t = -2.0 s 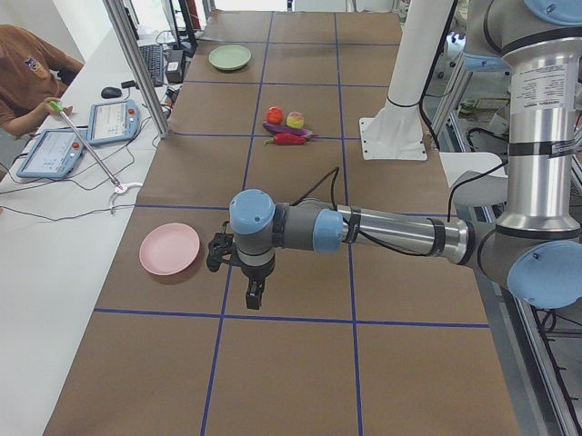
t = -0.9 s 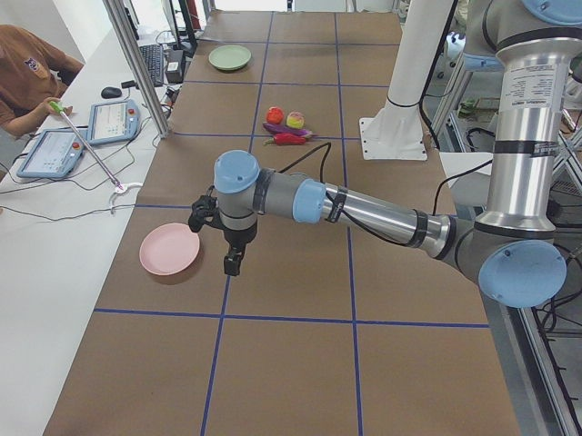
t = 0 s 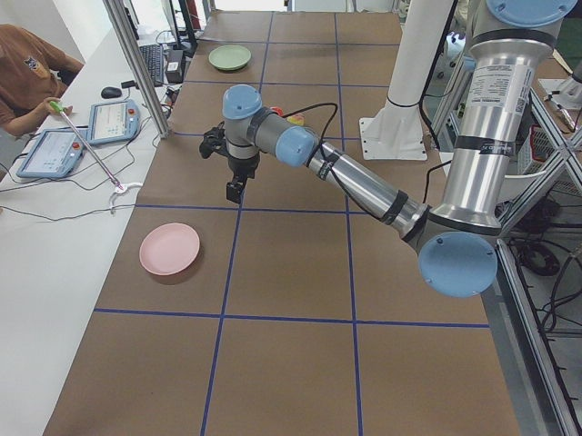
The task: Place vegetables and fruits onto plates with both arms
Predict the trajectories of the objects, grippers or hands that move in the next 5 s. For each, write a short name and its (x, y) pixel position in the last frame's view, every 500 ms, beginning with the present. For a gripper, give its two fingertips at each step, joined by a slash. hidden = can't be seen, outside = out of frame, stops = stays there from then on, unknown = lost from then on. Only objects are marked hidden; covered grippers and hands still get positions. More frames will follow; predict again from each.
robot's left gripper: (237, 201)/(250, 178) (255, 165)/(260, 144) (268, 140)/(268, 122) (274, 137)/(272, 122) (273, 141)/(271, 126) (274, 146)/(272, 133) (275, 146)/(274, 134) (276, 145)/(275, 134) (279, 145)/(278, 135) (281, 144)/(280, 138) (282, 148)/(281, 141)
robot's right gripper: (286, 9)/(286, 4) (285, 9)/(286, 5) (283, 11)/(284, 6) (278, 14)/(279, 9) (277, 16)/(278, 11) (277, 16)/(278, 11) (277, 16)/(278, 12) (277, 16)/(278, 12) (277, 17)/(278, 12) (277, 17)/(278, 12) (272, 16)/(273, 12)

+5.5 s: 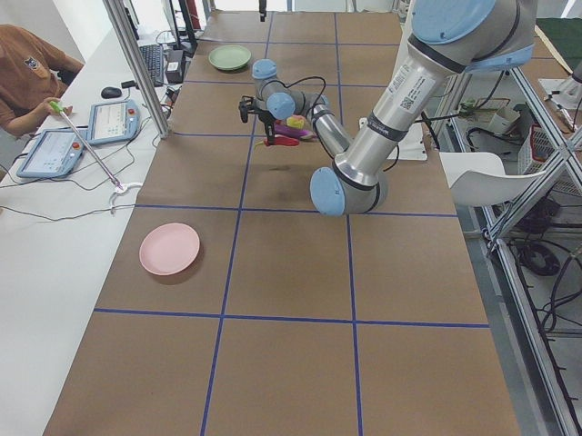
red chili pepper: (280, 141) (250, 156) (220, 170) (191, 185) (183, 194) (175, 203) (168, 212) (168, 213) (167, 218) (167, 232) (167, 246)
red apple: hidden hidden hidden (275, 115) (275, 115) (275, 115) (275, 115) (275, 115) (272, 111) (261, 96) (251, 81)
robot's left gripper: (268, 145)/(267, 138) (241, 150)/(240, 144) (202, 173)/(201, 167) (173, 193)/(173, 186) (159, 206)/(159, 199) (155, 214)/(155, 207) (153, 217)/(154, 209) (153, 218)/(154, 210) (152, 219)/(153, 211) (148, 235)/(149, 227) (153, 249)/(154, 241)
robot's right gripper: (262, 26)/(264, 21) (259, 44)/(261, 39) (256, 69)/(260, 62) (253, 92)/(258, 84) (258, 105)/(263, 96) (264, 115)/(269, 105) (269, 120)/(273, 110) (271, 121)/(275, 111) (270, 119)/(274, 110) (260, 102)/(264, 94) (248, 86)/(252, 78)

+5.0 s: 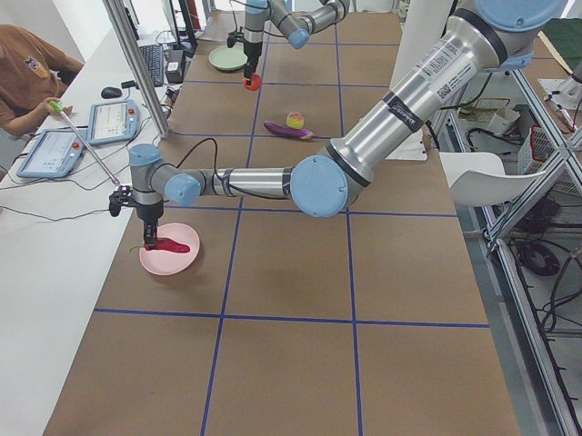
red chili pepper: (166, 245) (170, 251) stops
red apple: (252, 82) (245, 71) (238, 60) (231, 47) (225, 38) (225, 38) (233, 45) (236, 46) hidden hidden hidden
robot's left gripper: (152, 248)/(153, 240) (160, 254)/(161, 247) (159, 258)/(161, 248) (152, 248)/(156, 231) (153, 206)/(155, 190) (178, 167)/(177, 150) (196, 149)/(193, 134) (207, 143)/(205, 127) (227, 134)/(224, 119) (245, 127)/(244, 112) (261, 127)/(263, 113)
robot's right gripper: (249, 87)/(253, 79) (239, 74)/(243, 66) (235, 65)/(238, 57) (227, 51)/(229, 42) (221, 40)/(221, 29) (225, 47)/(224, 37) (233, 53)/(232, 43) (235, 53)/(234, 41) (232, 50)/(230, 37) (230, 47)/(230, 37) (234, 47)/(237, 40)

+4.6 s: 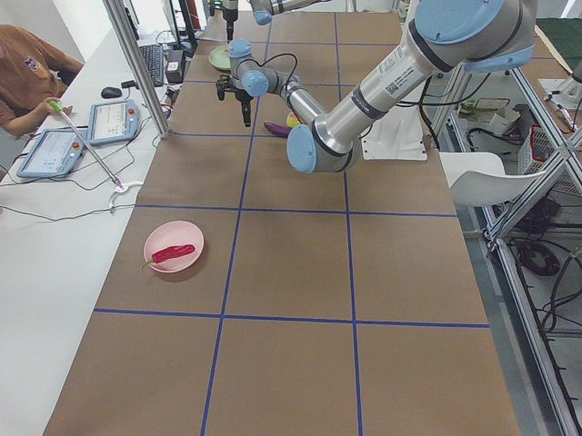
purple eggplant: (288, 131) (288, 131) (288, 131) (288, 131) (277, 130) (260, 128) (242, 128) (219, 142) (197, 156) (178, 167) (177, 167)
robot's left gripper: (249, 127)/(248, 112) (264, 128)/(266, 114) (270, 132)/(273, 119) (273, 137)/(276, 123) (274, 135)/(276, 127) (252, 132)/(254, 126) (225, 133)/(227, 126) (197, 144)/(200, 138) (174, 159)/(178, 152) (159, 172)/(163, 165) (157, 173)/(160, 166)
robot's right gripper: (230, 47)/(230, 37) (235, 47)/(238, 41) (238, 47)/(242, 42) (238, 47)/(243, 42) (238, 47)/(243, 42) (237, 48)/(243, 43) (242, 57)/(248, 52) (262, 81)/(267, 74) (280, 104)/(284, 94) (284, 118)/(288, 107) (285, 120)/(289, 109)

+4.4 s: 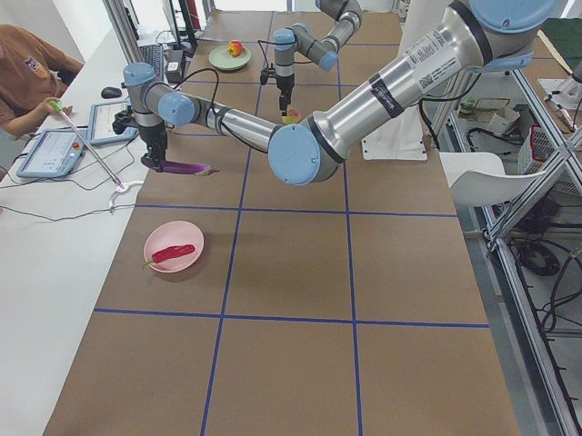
purple eggplant: (178, 167) (177, 167) (176, 168) (175, 169) (173, 184) (171, 199) (170, 213) (171, 224) (172, 235) (172, 240) (171, 240)
yellow-pink peach: (292, 116) (292, 116) (292, 116) (291, 116) (281, 104) (270, 93) (261, 82) (257, 76) (253, 69) (247, 56) (240, 37)
robot's left gripper: (160, 171)/(164, 164) (157, 173)/(160, 166) (156, 173)/(160, 166) (155, 173)/(159, 166) (155, 173)/(159, 165) (154, 192)/(157, 185) (152, 219)/(156, 213) (155, 228)/(160, 223) (154, 236)/(160, 231) (152, 236)/(166, 226) (150, 229)/(164, 217)
robot's right gripper: (285, 116)/(288, 106) (285, 120)/(289, 109) (286, 121)/(290, 110) (288, 124)/(291, 112) (288, 125)/(291, 114) (273, 107)/(278, 98) (255, 85)/(260, 77) (248, 75)/(253, 67) (247, 74)/(252, 65) (244, 66)/(248, 57) (238, 44)/(239, 35)

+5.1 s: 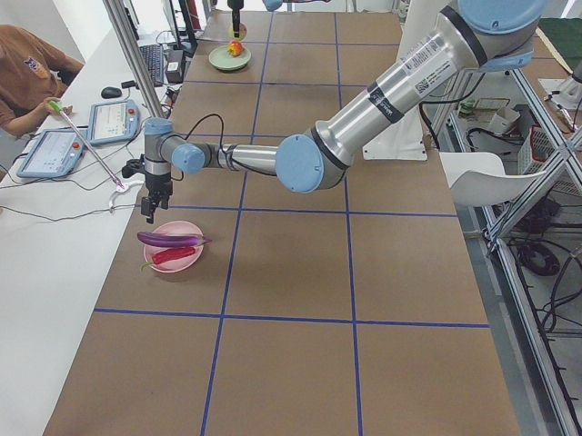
yellow-pink peach: (237, 32) (235, 42) (233, 50) (233, 53) (233, 56) stops
robot's left gripper: (151, 222)/(164, 209) (156, 195)/(169, 180) (161, 185)/(174, 169) (184, 176)/(195, 157) (219, 184)/(228, 164) (260, 207)/(269, 185) (272, 235)/(284, 213) (263, 258)/(275, 233) (265, 278)/(273, 250) (263, 309)/(269, 279) (256, 317)/(263, 286)
robot's right gripper: (237, 39)/(237, 29) (233, 43)/(230, 33) (233, 57)/(230, 47) (236, 63)/(232, 51) (234, 60)/(230, 49) (231, 49)/(228, 39) (245, 25)/(245, 18) (266, 14)/(265, 8) (281, 12)/(281, 7) (289, 13)/(289, 7) (293, 9)/(293, 4)

